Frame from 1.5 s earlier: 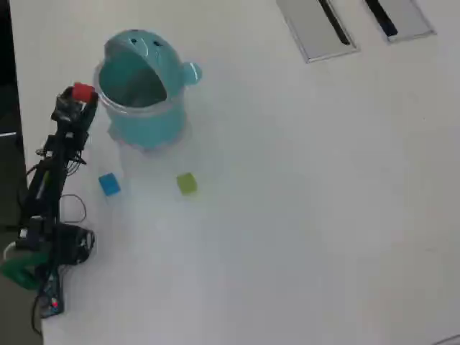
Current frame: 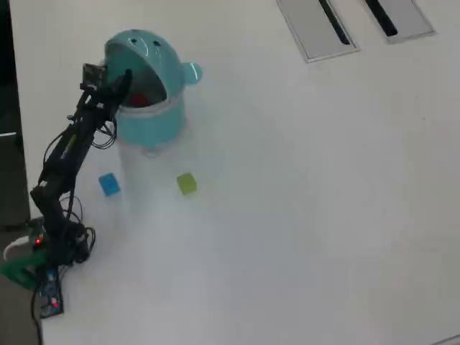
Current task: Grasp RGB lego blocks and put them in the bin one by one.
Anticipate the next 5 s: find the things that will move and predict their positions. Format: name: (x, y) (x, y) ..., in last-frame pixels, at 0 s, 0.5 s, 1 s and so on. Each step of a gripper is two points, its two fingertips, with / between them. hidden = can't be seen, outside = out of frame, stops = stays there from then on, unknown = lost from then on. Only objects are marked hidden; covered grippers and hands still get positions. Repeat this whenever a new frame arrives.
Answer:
green lego block: (187, 183) (187, 183) (187, 183) (187, 183) (187, 183) (188, 183) (191, 182) (194, 180) (198, 176) stops
gripper: (114, 66)/(125, 68) (118, 79)/(129, 83) (135, 117)/(144, 123) (133, 149)/(142, 155) (141, 160)/(150, 167) (153, 172)/(159, 180) (164, 172)/(171, 180) (180, 175)/(185, 184) (191, 179)/(193, 181) (170, 169)/(173, 171) (151, 167)/(160, 174)

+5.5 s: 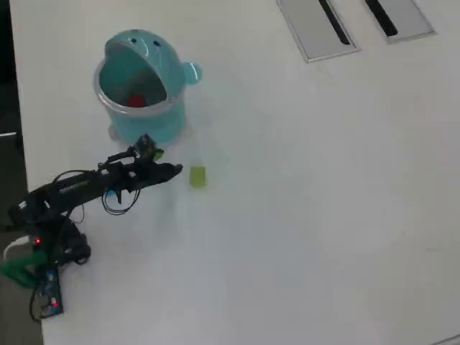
green lego block: (198, 176) (198, 176) (198, 176) (198, 176) (199, 175) (197, 167) (196, 155) (181, 137) (157, 116) (132, 99) (124, 93)
gripper: (169, 155)/(178, 164) (177, 156)/(185, 167) (187, 167)/(194, 178) (192, 170)/(199, 181) (199, 167)/(206, 177) (196, 167)/(199, 174) (199, 153)/(203, 160) (193, 133)/(197, 141) (161, 108)/(167, 115) (128, 86)/(136, 92) (123, 89)/(131, 94)

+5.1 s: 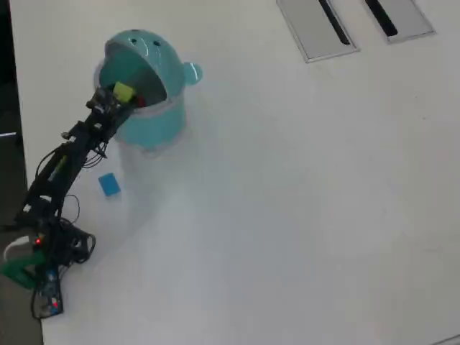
green lego block: (124, 93) hidden (132, 111) stops
blue lego block: (109, 184) (109, 184) (109, 184) (109, 184) (109, 184) (109, 184) (109, 184) (109, 184) hidden hidden (98, 159)
gripper: (123, 88)/(131, 93) (121, 77)/(131, 81) (107, 84)/(119, 88) (104, 123)/(115, 125) (103, 152)/(114, 153) (89, 172)/(101, 172) (98, 177)/(109, 177) (100, 181)/(111, 180) (102, 185)/(113, 184) (102, 183)/(110, 183) (95, 156)/(103, 157)

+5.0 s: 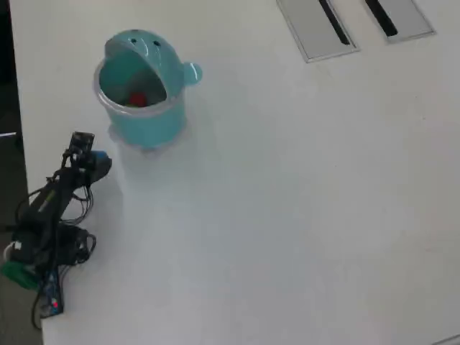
blue lego block: (98, 159) (93, 124) (103, 74) (117, 60) hidden hidden hidden hidden hidden hidden hidden
gripper: (95, 156)/(103, 157) (84, 117)/(93, 120) (98, 70)/(107, 74) (121, 61)/(130, 64) (124, 69)/(136, 72) (117, 77)/(129, 81) (116, 91)/(128, 98) (113, 98)/(126, 109) (126, 104)/(135, 117) (160, 143)/(163, 153) (170, 164)/(171, 172)

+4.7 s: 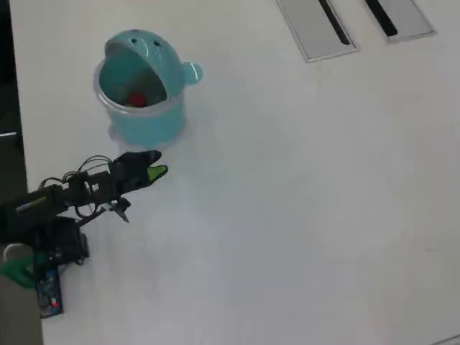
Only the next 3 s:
gripper: (165, 153)/(167, 162) (171, 171)/(172, 178) (168, 185)/(169, 193) (157, 196)/(158, 204) (153, 197)/(154, 205) (156, 207)/(153, 216) (152, 213)/(146, 222)

